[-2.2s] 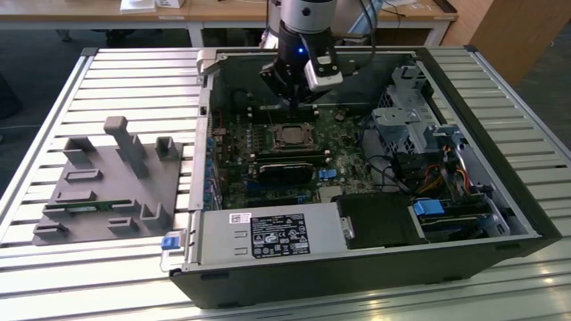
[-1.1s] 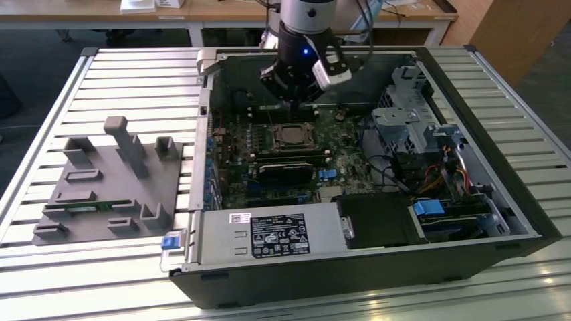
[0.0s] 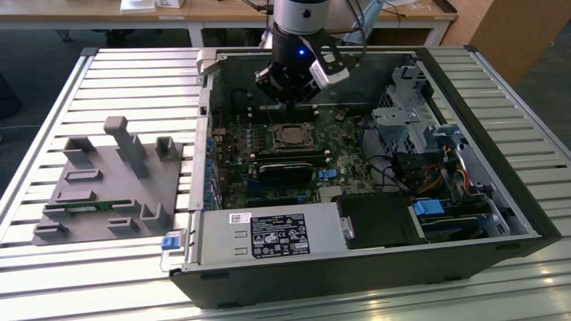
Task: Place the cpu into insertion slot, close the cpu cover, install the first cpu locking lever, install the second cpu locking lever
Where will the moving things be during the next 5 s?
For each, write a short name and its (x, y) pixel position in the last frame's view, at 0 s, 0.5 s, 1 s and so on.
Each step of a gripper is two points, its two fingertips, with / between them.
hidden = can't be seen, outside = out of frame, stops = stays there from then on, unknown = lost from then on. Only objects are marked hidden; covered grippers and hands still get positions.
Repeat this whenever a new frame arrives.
gripper: (288, 120)/(288, 120) (286, 121)/(285, 121) (286, 121)/(285, 121) (286, 121)/(285, 121) (285, 120)/(284, 120) (282, 121)/(282, 121) (280, 121)/(279, 121) (275, 121)/(274, 122) (272, 122)/(272, 122) (269, 122)/(268, 122) (267, 122)/(267, 122)

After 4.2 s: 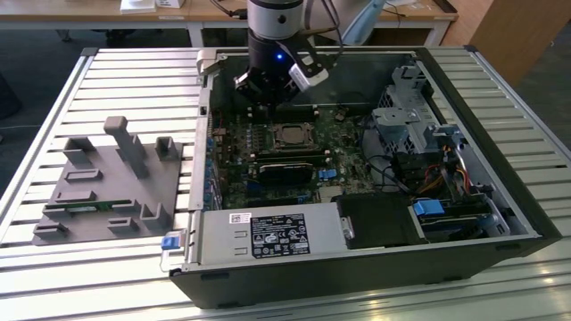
gripper: (271, 122)/(270, 122) (268, 122)/(268, 122) (267, 121)/(266, 121) (266, 120)/(265, 120) (265, 118)/(265, 118) (265, 116)/(264, 116) (265, 116)/(264, 116) (264, 116)/(263, 116) stops

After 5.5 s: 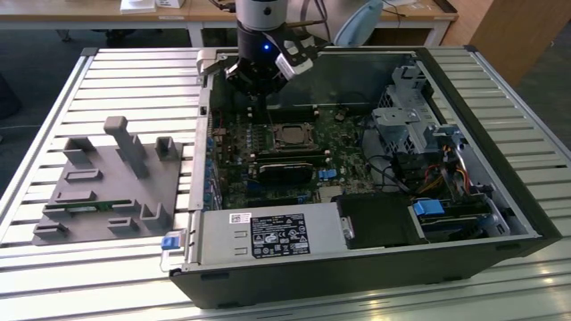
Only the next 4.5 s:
metal CPU locking lever: (270, 117) (271, 116) (272, 115) (273, 114) (282, 117) (287, 119) stops
gripper: (262, 112)/(261, 112) (263, 112)/(262, 112) (266, 111)/(265, 112) (269, 111)/(269, 111) (275, 111)/(275, 111) stops

